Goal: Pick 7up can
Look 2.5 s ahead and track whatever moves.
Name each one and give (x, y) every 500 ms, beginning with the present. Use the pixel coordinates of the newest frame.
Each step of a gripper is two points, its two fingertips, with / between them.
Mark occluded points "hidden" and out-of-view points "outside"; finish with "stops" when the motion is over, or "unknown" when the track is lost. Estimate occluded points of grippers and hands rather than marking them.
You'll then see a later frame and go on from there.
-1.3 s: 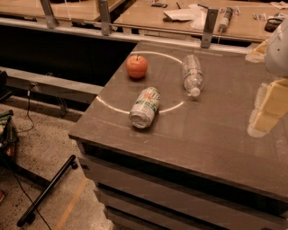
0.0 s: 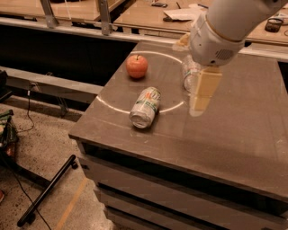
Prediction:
7up can: (145, 107) (145, 107) (145, 107) (145, 106) (143, 103) (142, 100)
robot gripper: (195, 114)/(174, 48) (172, 116)/(143, 56) (158, 126)/(122, 72) (151, 129)/(120, 85) (145, 126)/(122, 94) (141, 121)/(125, 99)

